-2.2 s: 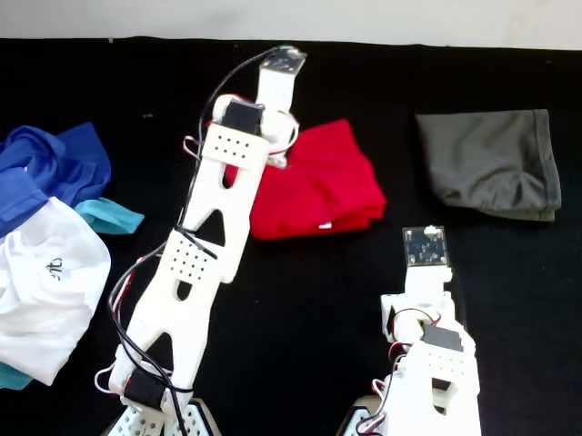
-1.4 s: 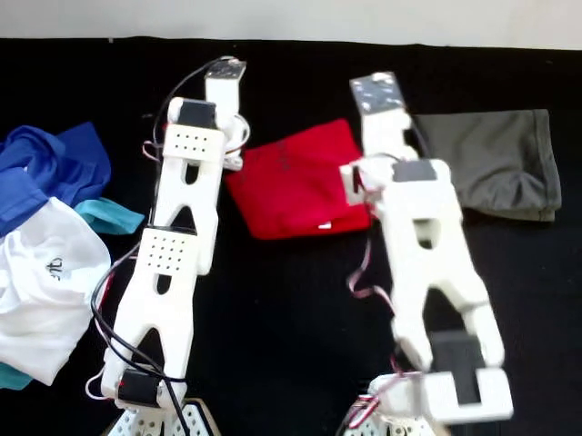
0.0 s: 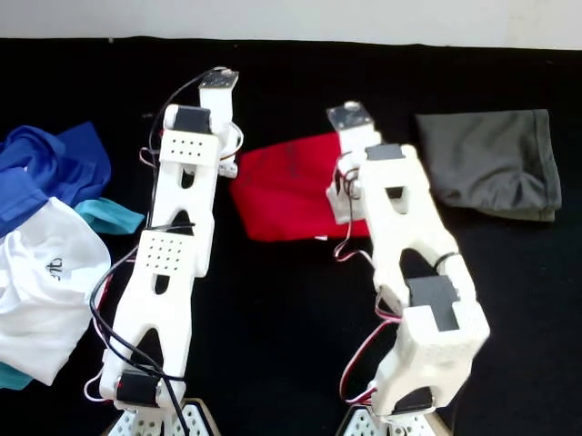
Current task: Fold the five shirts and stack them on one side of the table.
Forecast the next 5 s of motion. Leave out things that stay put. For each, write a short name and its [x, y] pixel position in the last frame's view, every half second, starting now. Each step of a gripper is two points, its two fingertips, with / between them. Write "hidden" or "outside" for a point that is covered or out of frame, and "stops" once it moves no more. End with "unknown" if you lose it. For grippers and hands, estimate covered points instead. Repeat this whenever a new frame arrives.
red folded shirt: [305, 187] [305, 187] [305, 187] [303, 189] [328, 177] [388, 154] [442, 161] [455, 142] [471, 146] [486, 150] [498, 153]
left gripper: [225, 176]/[210, 173] [182, 162]/[164, 161] [160, 201]/[145, 200] [148, 257]/[134, 255] [142, 274]/[131, 271] stops
right gripper: [350, 205]/[366, 201] [350, 164]/[377, 161] [336, 159]/[363, 155] [331, 154]/[345, 151] [359, 134]/[369, 133] [418, 106]/[428, 106] [477, 126]/[487, 126] [481, 93]/[491, 93] [503, 104]/[514, 105] [525, 115]/[537, 117] [538, 123]/[552, 125]

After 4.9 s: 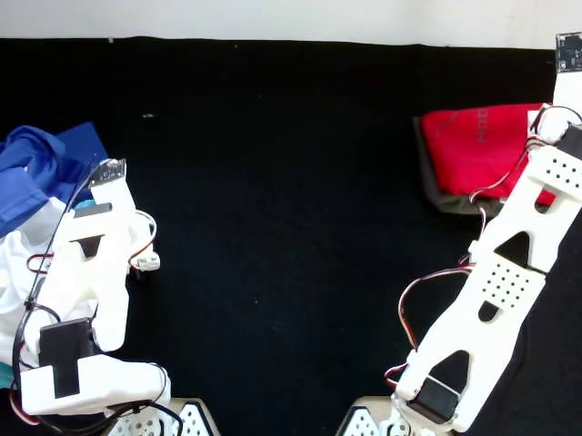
blue shirt with white print: [47, 174] [47, 174] [47, 174] [47, 174] [47, 174] [47, 174] [53, 172] [80, 160] [108, 148] [175, 164] [240, 210]
left gripper: [141, 276]/[131, 273] outside outside outside [12, 195]/[0, 204] [15, 195]/[5, 203] [29, 176]/[19, 181] [71, 125]/[62, 127] [114, 74]/[104, 72] [168, 50]/[158, 46] [189, 87]/[180, 83]
right gripper: [542, 124]/[555, 127] [523, 115]/[542, 118] [504, 106]/[530, 108] [472, 132]/[499, 134] [428, 209]/[449, 208] [423, 244]/[442, 243] [420, 267]/[437, 266] [417, 269]/[434, 267] [414, 271]/[431, 268] [416, 266]/[434, 264] [412, 254]/[433, 253]

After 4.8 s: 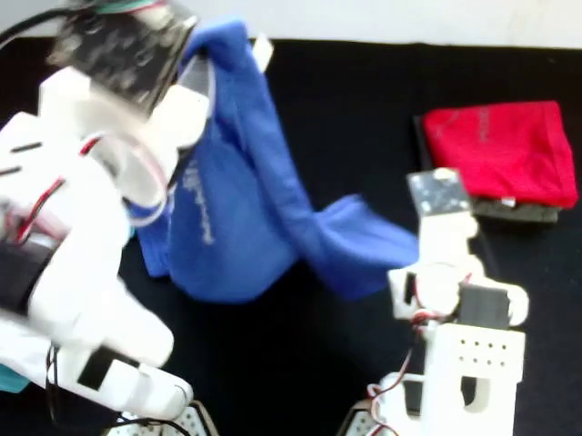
blue shirt with white print: [250, 200] [226, 224] [213, 235] [211, 236] [216, 235] [249, 206] [298, 159] [326, 177] [314, 227] stops
left gripper: [211, 59]/[201, 55] [157, 128]/[149, 124] [122, 164]/[115, 159] [112, 169]/[105, 164] [111, 169]/[105, 165] [135, 145]/[128, 140] [175, 104]/[167, 98] [203, 153]/[196, 145] [200, 267]/[190, 256] [218, 281]/[199, 262] [226, 287]/[205, 270]
right gripper: [421, 257]/[440, 256] [398, 250]/[422, 248] [334, 236]/[361, 227] [294, 238]/[315, 228] [313, 223]/[326, 217] [381, 149]/[392, 145] [472, 49]/[484, 46] [486, 65]/[497, 64] [430, 148]/[441, 147] [423, 156]/[434, 155] [423, 156]/[434, 155]

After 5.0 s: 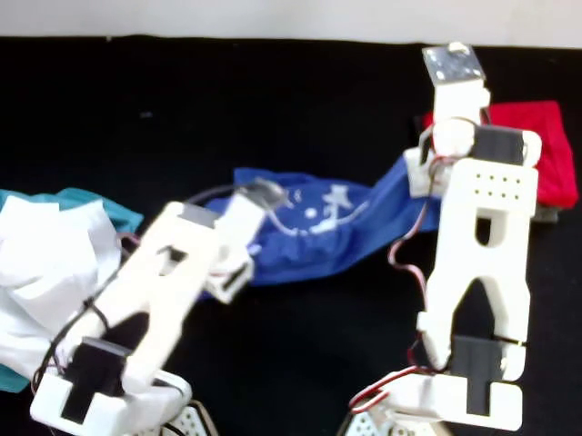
blue shirt with white print: [314, 227] [312, 227] [312, 227] [312, 223] [314, 213] [318, 215] [322, 218] [325, 221] [321, 221] stops
left gripper: [226, 287]/[205, 270] [212, 276]/[193, 262] [210, 275]/[191, 261] [202, 263]/[194, 256] [203, 228]/[195, 221] [211, 250]/[199, 239] [219, 272]/[203, 257] [221, 288]/[203, 271] [200, 277]/[190, 269] [193, 243]/[185, 236] [205, 259]/[193, 249]
right gripper: [423, 156]/[434, 155] [422, 156]/[433, 155] [422, 156]/[433, 155] [423, 151]/[434, 150] [426, 136]/[437, 135] [430, 136]/[441, 135] [434, 136]/[445, 135] stops

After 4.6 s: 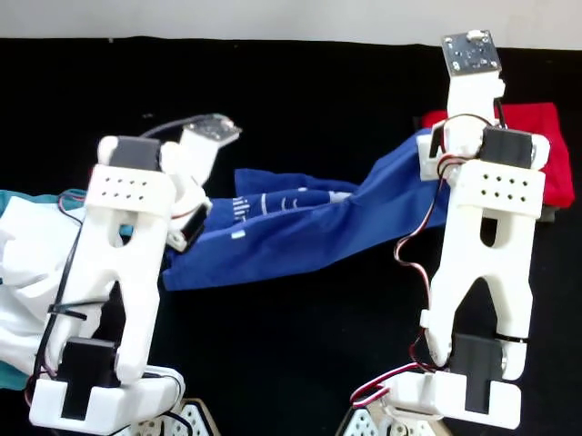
blue shirt with white print: [318, 219] [321, 222] [323, 224] [324, 226] [323, 226] [329, 207] [338, 174] [356, 168] [350, 173] [341, 213] [364, 186]
left gripper: [193, 235]/[185, 228] [208, 266]/[195, 254] [224, 296]/[205, 280] [225, 317]/[206, 302] [220, 320]/[209, 311] [201, 262]/[194, 256] [171, 170]/[165, 163] [77, 173]/[64, 167] [62, 173]/[49, 168] [35, 178]/[17, 169] [48, 186]/[35, 180]
right gripper: [436, 138]/[447, 137] [437, 137]/[448, 136] [437, 136]/[448, 135] [437, 135]/[448, 134] [435, 135]/[446, 134] [455, 116]/[468, 114] [490, 83]/[505, 80] [561, 48]/[578, 45] [573, 64]/[580, 58] [575, 86]/[580, 80] [568, 68]/[580, 64]

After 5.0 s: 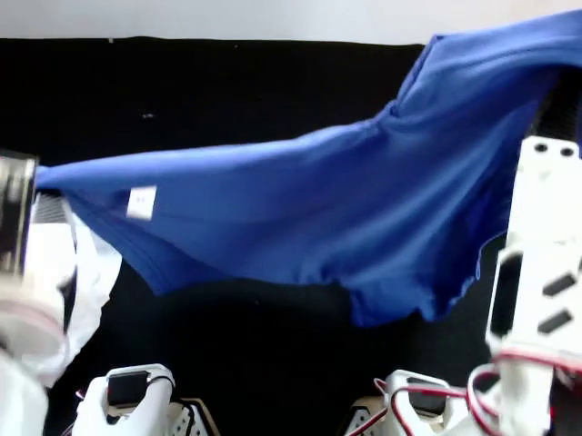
blue shirt with white print: [364, 186] [360, 229] [355, 271] [364, 292] [370, 294] [376, 271] [370, 282] [317, 232] [297, 198] [296, 217] [298, 235]
left gripper: [48, 186]/[35, 180] [37, 232]/[21, 224] [27, 277]/[7, 268] [25, 287]/[4, 277] [45, 258]/[26, 244] [51, 266]/[31, 249] [35, 287]/[9, 269] [83, 178]/[69, 170] [111, 112]/[104, 106] [130, 146]/[124, 139] [131, 185]/[120, 175]
right gripper: [568, 68]/[580, 64] [571, 160]/[580, 155] [574, 252]/[580, 247] [576, 287]/[580, 281] [577, 295]/[580, 289] [577, 261]/[580, 255] [574, 250]/[580, 244] [504, 111]/[522, 100] [461, 34]/[478, 25] [428, 81]/[443, 76] [420, 120]/[440, 116]

